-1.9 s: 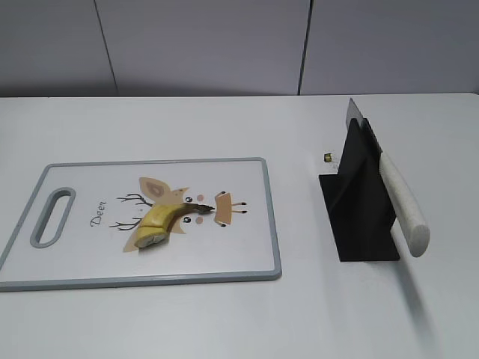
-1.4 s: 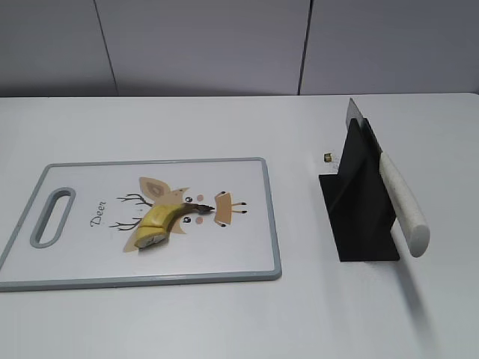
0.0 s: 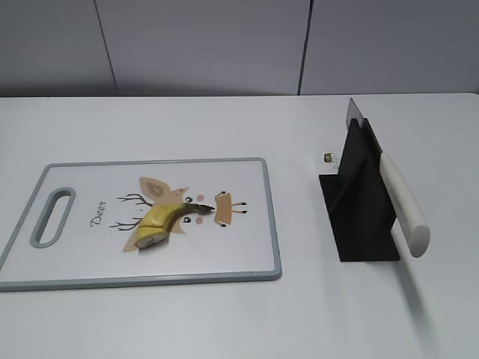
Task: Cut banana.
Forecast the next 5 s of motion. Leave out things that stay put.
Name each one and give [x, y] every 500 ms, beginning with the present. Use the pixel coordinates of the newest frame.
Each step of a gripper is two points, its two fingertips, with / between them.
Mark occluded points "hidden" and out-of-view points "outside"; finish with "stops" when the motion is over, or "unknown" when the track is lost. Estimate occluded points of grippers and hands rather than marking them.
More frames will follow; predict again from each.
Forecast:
white-handled kitchen knife: [386, 174] [386, 174] [386, 174] [386, 174] [386, 174] [386, 174] [387, 174] [392, 165] [411, 121] [428, 76] [369, 58]
robot's right gripper: outside outside outside [394, 201]/[457, 196] [381, 222]/[439, 215] [382, 237]/[427, 229] [398, 233]/[414, 231] [404, 217]/[420, 216] [426, 192]/[444, 192] [448, 125]/[467, 124] [414, 103]/[428, 96]

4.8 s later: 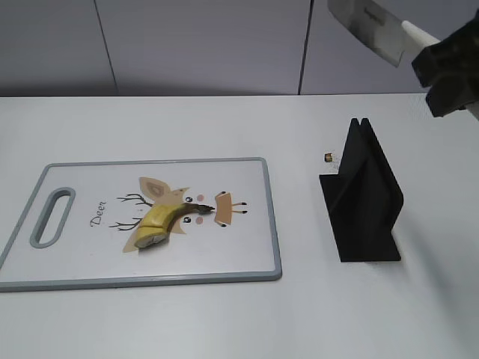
white-handled kitchen knife: [410, 49] [324, 68] [240, 122] [185, 140] [167, 138] [167, 141] [174, 163] [181, 186] [185, 198] [185, 199] [186, 205]
robot's left gripper: outside outside outside [61, 98]/[60, 145] [79, 118]/[79, 153] [84, 140]/[84, 146] [102, 159]/[102, 162] [122, 192]/[121, 195] [126, 203]/[125, 206] [128, 204]/[128, 207] [130, 205]/[130, 207]
robot's right gripper: [446, 102]/[464, 97] [383, 107]/[392, 97] [322, 146]/[325, 136] [278, 153]/[277, 143] [259, 152]/[259, 142] [253, 148]/[253, 138] [259, 186]/[260, 177] [268, 209]/[269, 199] [267, 222]/[268, 212] [266, 218]/[267, 208] [265, 229]/[266, 219]

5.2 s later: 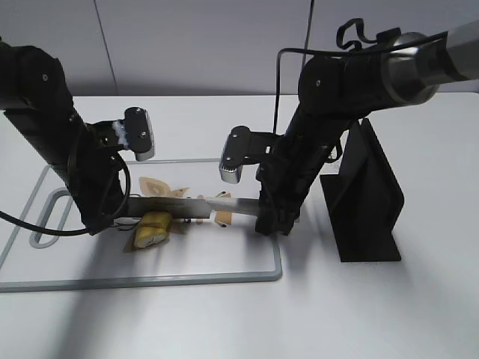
white-handled kitchen knife: [186, 208] [187, 209] [187, 209] [183, 182] [180, 165] [184, 156] [189, 147] [209, 134] [242, 102] [293, 76] [359, 73]
robot's left gripper: [131, 210]/[131, 212] [131, 220]/[131, 222] [132, 216]/[132, 218] [121, 186]/[121, 188] [114, 169]/[114, 170] [115, 142]/[117, 162] [89, 90]/[105, 129] outside outside outside outside
robot's right gripper: [264, 233]/[265, 223] [264, 236]/[265, 226] [263, 231]/[264, 221] [264, 200]/[264, 190] [265, 186]/[265, 176] [263, 185]/[264, 176] [266, 163]/[268, 154] [272, 145]/[277, 137] [286, 142]/[296, 137] [328, 108]/[342, 107] [394, 102]/[411, 101]

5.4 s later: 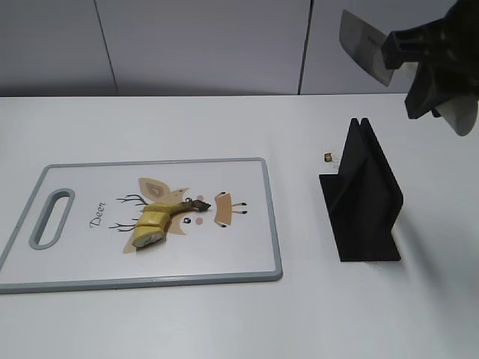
white-handled kitchen knife: [406, 72] [415, 109] [406, 123] [396, 148] [389, 160] [385, 171] stops
robot's right gripper: [424, 107]/[442, 106] [430, 148]/[448, 148] [423, 160]/[439, 160] [411, 186]/[427, 185] [402, 207]/[418, 207] [376, 213]/[432, 213] [419, 192]/outside outside outside stops

